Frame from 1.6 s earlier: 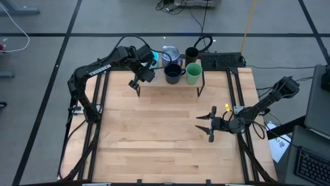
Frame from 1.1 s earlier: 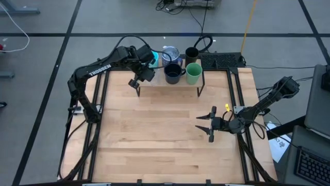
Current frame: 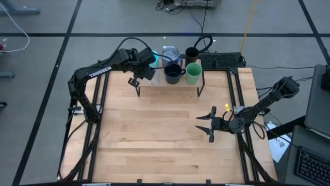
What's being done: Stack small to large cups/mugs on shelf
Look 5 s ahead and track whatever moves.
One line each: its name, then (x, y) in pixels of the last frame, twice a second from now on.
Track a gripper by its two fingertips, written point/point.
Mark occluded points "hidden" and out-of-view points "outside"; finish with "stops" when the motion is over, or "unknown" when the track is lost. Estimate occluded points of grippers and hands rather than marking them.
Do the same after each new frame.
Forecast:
robot's left gripper: (146, 72)/(145, 74) (144, 71)/(144, 73) (139, 77)/(139, 80) (143, 91)/(143, 92) (143, 95)/(143, 95) (141, 99)/(141, 99) (140, 107)/(140, 107) (139, 110)/(139, 110) (138, 111)/(138, 111) (137, 111)/(137, 111) (135, 109)/(135, 109)
robot's right gripper: (195, 126)/(196, 118) (195, 125)/(196, 118) (200, 118)/(201, 113) (201, 112)/(201, 112) (201, 110)/(201, 110) (200, 111)/(200, 111) (199, 114)/(199, 114) (200, 117)/(200, 117) (202, 117)/(202, 117) (203, 117)/(203, 117) (206, 116)/(206, 116)

